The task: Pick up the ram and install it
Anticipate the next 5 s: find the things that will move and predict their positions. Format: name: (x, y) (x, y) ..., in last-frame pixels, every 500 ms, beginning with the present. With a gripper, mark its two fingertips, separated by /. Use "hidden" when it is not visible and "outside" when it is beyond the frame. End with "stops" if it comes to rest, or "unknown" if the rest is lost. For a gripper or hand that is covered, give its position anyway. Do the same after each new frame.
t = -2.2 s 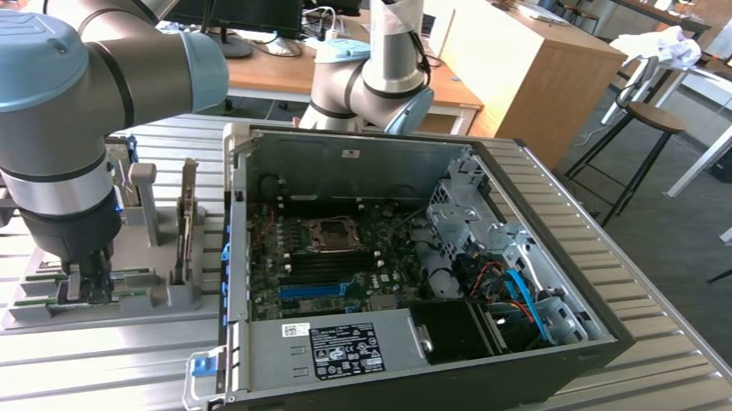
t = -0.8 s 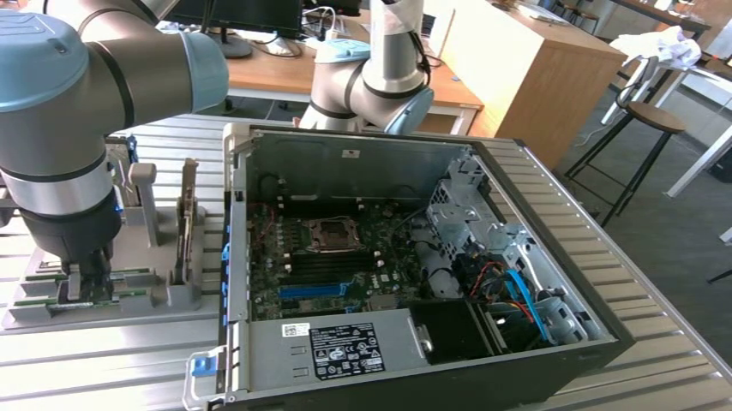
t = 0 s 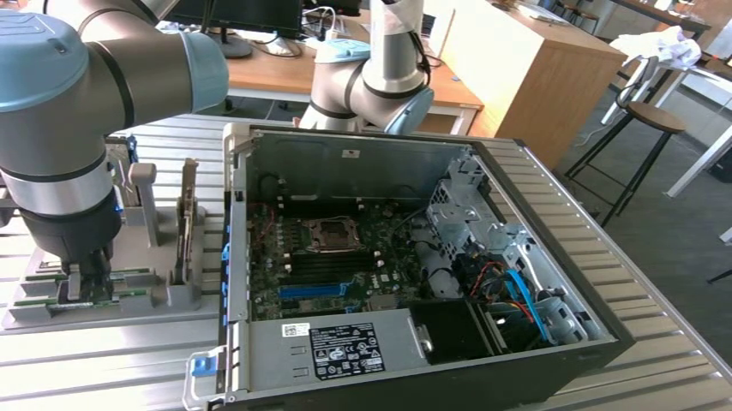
green RAM stick: (81, 303) (81, 302) (80, 300) (79, 298) (77, 295) (75, 291) (73, 286) (70, 281) (68, 273) (66, 266) (62, 259)
gripper: (102, 296)/(102, 297) (102, 295)/(102, 296) (101, 293)/(101, 294) (100, 290)/(100, 291) (99, 287)/(99, 288) (98, 283)/(97, 284) (96, 279)/(95, 280) (94, 273)/(93, 274) (91, 266)/(91, 267) (89, 260)/(88, 261) (86, 253)/(85, 254)

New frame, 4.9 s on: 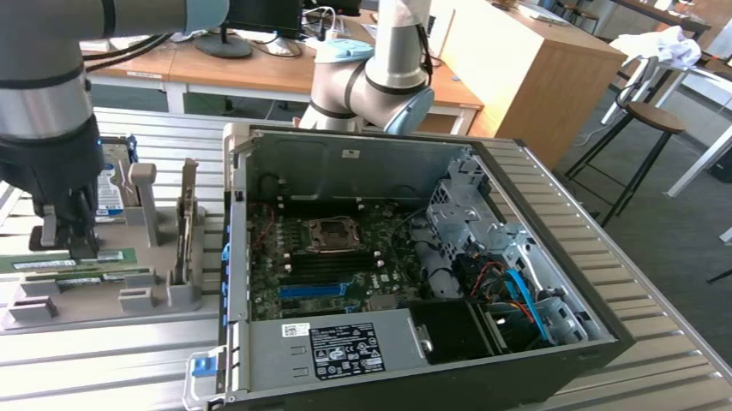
green RAM stick: (63, 260) (60, 253) (57, 243) (53, 234) (51, 228) (49, 222) (47, 216) (44, 209) (42, 203) (39, 195) (36, 187)
gripper: (86, 255)/(86, 256) (83, 246)/(83, 247) (80, 238)/(80, 239) (77, 230)/(76, 231) (74, 223)/(74, 224) (71, 217)/(71, 218) (69, 209)/(68, 211) (66, 202)/(65, 203) (63, 194)/(62, 195) (60, 187)/(59, 188) (57, 179)/(56, 180)

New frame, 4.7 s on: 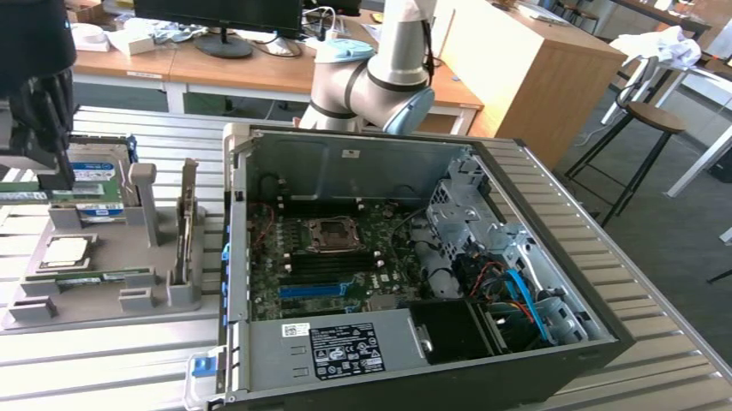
green RAM stick: (38, 192) (35, 185) (33, 177) (30, 170) (29, 165) (31, 164) (33, 162) (34, 161) (38, 160) (49, 161) (63, 161)
gripper: (59, 184)/(58, 185) (55, 176)/(55, 177) (52, 168)/(52, 169) (50, 161)/(49, 162) (47, 154)/(47, 155) (46, 152)/(46, 153) (46, 152)/(46, 153) (49, 152)/(49, 153) (58, 152)/(57, 153) (72, 152)/(71, 153) (90, 153)/(89, 154)

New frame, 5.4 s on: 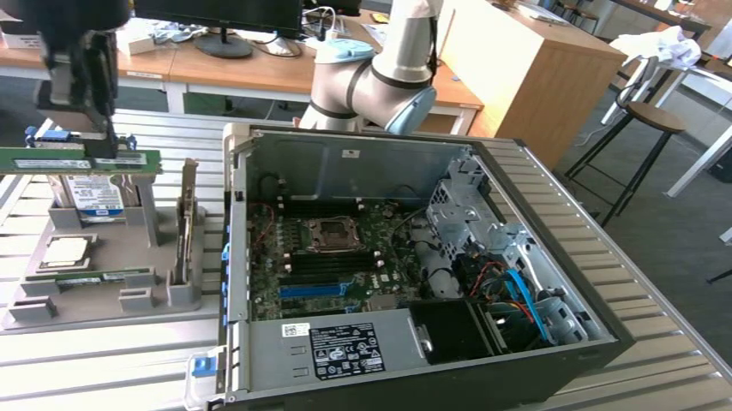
green RAM stick: (74, 161) (107, 161) (142, 162) (158, 163) (173, 163) (189, 164) (207, 164) (222, 165) (237, 166) (253, 166) (269, 166)
gripper: (104, 153)/(104, 154) (151, 154)/(151, 155) (169, 155)/(169, 156) (184, 155)/(184, 156) (198, 156)/(198, 157) (214, 156)/(214, 157) (230, 157)/(230, 158) (245, 157)/(245, 158) (261, 158)/(261, 159) (276, 159)/(276, 159) (291, 159)/(291, 160)

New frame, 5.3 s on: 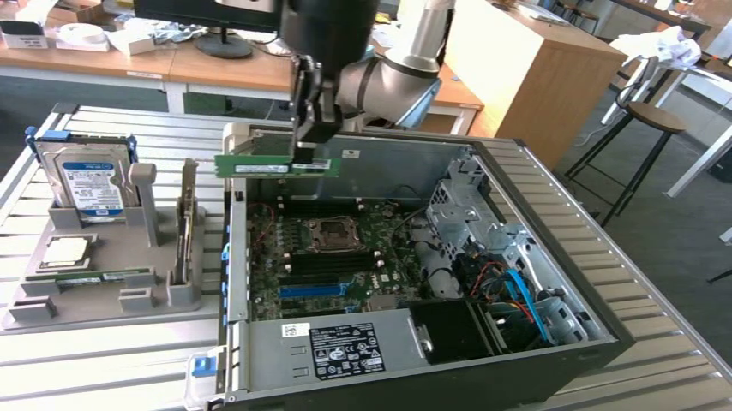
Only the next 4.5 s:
green RAM stick: (278, 167) (290, 167) (301, 167) (313, 167) (325, 168) (333, 168) (337, 168) (339, 168) stops
gripper: (300, 159)/(300, 160) (313, 160)/(313, 161) (325, 160)/(325, 161) (336, 161)/(337, 161) (347, 161)/(347, 162) (357, 162)/(357, 162) (360, 162)/(360, 162) (360, 162)/(361, 162) (363, 162)/(364, 162) (367, 162)/(367, 163)

